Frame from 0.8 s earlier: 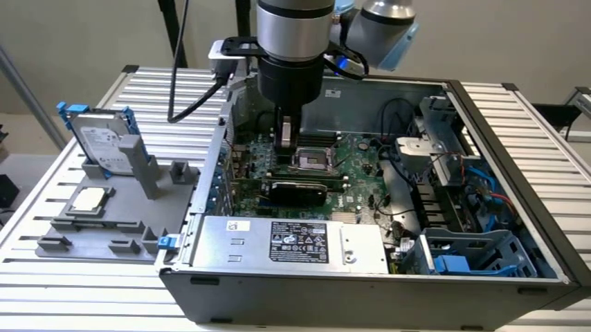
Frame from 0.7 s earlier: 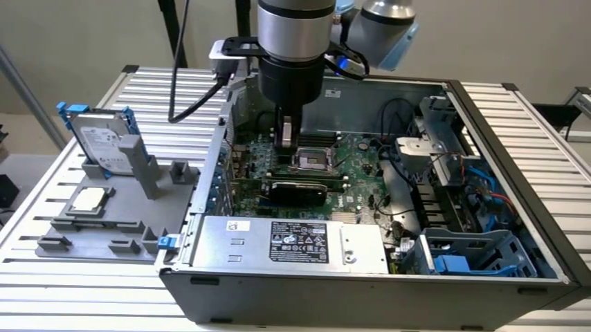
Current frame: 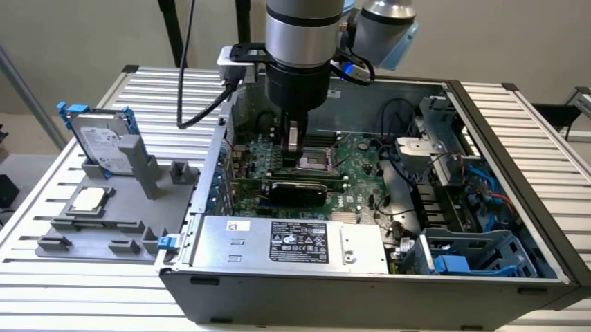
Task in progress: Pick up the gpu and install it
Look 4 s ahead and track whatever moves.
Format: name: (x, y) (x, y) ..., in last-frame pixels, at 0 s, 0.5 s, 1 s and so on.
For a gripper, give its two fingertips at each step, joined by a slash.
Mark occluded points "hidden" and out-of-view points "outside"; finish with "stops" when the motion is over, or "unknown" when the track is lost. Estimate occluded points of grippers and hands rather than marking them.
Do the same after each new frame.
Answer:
gripper: (290, 165)/(290, 165) (291, 169)/(291, 169) (292, 173)/(292, 173) (293, 177)/(293, 177) (294, 180)/(294, 180) (295, 181)/(295, 182) (296, 183)/(296, 183) (296, 182)/(296, 182) (296, 174)/(296, 174)

